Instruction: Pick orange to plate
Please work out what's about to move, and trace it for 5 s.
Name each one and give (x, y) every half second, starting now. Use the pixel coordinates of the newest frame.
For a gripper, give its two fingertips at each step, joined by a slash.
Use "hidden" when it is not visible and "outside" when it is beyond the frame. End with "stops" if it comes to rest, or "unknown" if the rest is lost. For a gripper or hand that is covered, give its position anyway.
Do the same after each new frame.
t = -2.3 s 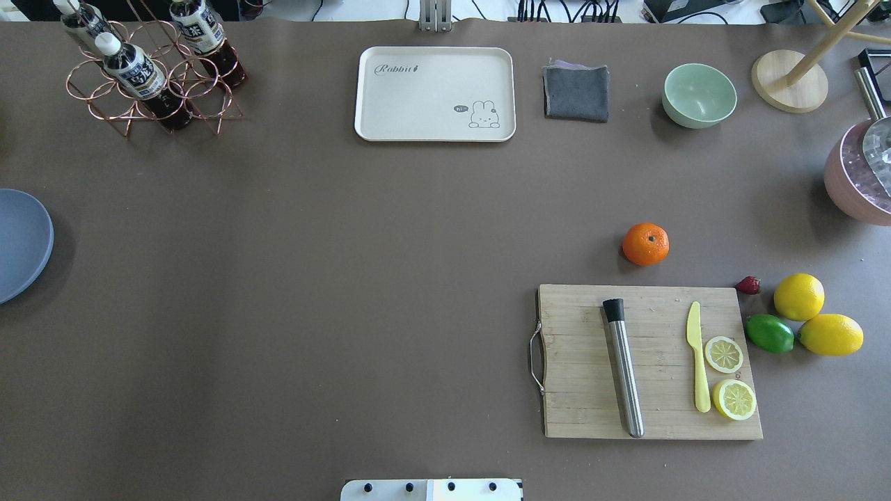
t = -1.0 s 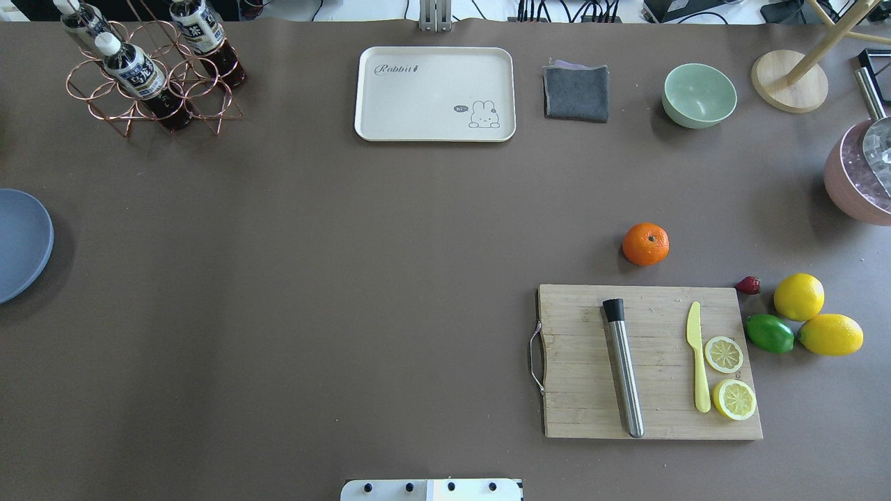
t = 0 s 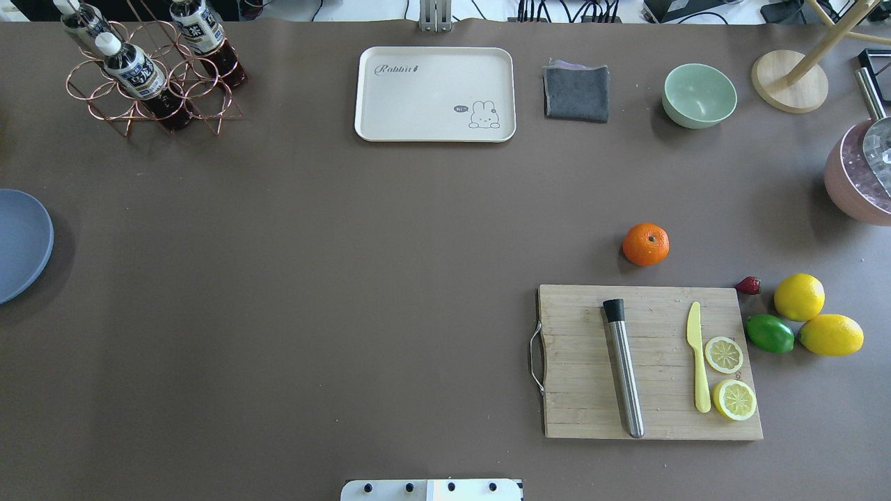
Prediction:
blue plate: (0, 249) (0, 249) (0, 249) (0, 249) (0, 249) (0, 251) (33, 233) (145, 225) (303, 251) (374, 277) (429, 294)
robot's left gripper: outside outside outside outside outside outside outside (67, 214)/(69, 214) (235, 260)/(237, 260) (328, 300)/(330, 300) (368, 309)/(370, 308)
robot's right gripper: outside outside (888, 233)/outside (858, 240)/outside (854, 242)/(890, 223) (852, 242)/(889, 222) (819, 218)/(856, 200) (717, 207)/(760, 195) (656, 220)/(700, 207) (645, 231)/(690, 217) (636, 238)/(680, 225)

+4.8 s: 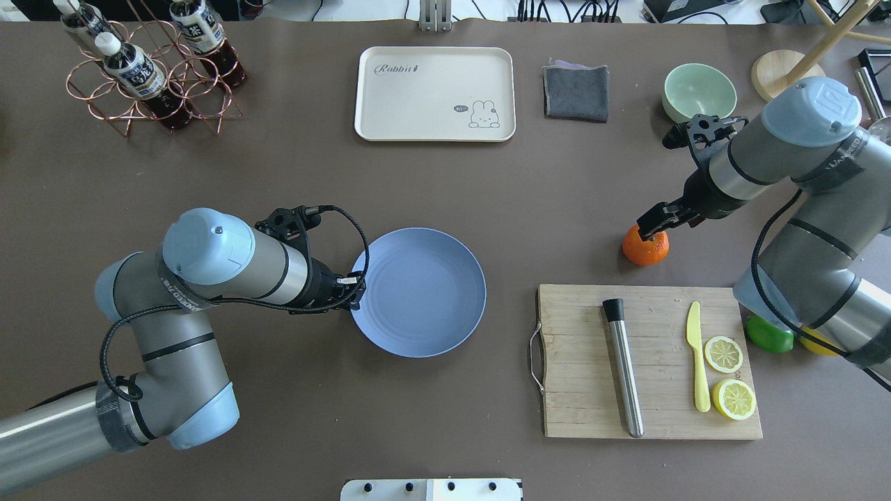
blue plate: (418, 292) (442, 295) stops
orange: (646, 245) (646, 245) (646, 245) (642, 241) (620, 233) (561, 256) (502, 279) (451, 299) stops
robot's left gripper: (355, 306)/(357, 306) (380, 312)/(384, 310) (365, 315)/(400, 303) (364, 312)/(400, 300) (353, 293)/(388, 280) (264, 242)/(300, 232) (228, 226)/(264, 218) (224, 228)/(259, 219) (223, 227)/(258, 218) (165, 201)/(199, 194) outside/(18, 163)
robot's right gripper: (642, 235)/(686, 222) (626, 241)/(670, 227) (626, 243)/(670, 229) (627, 246)/(661, 235) (597, 226)/(633, 215) (477, 253)/(519, 246) (429, 298)/(470, 290) (430, 300)/(469, 291) (424, 289)/(476, 279) (506, 230)/(560, 223) (704, 186)/(754, 174)

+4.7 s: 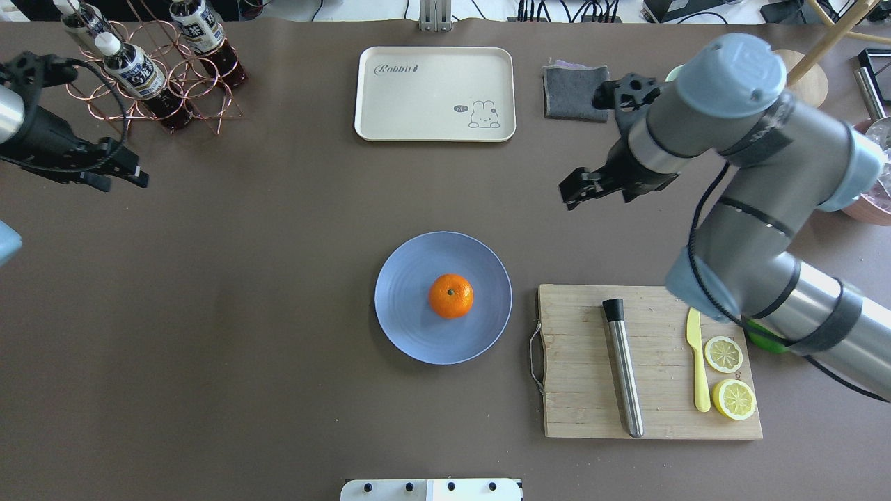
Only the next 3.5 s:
robot's left gripper: (114, 189)/(149, 184) outside outside outside outside outside stops
robot's right gripper: (564, 207)/(616, 199) (782, 191)/(831, 176) outside outside stops

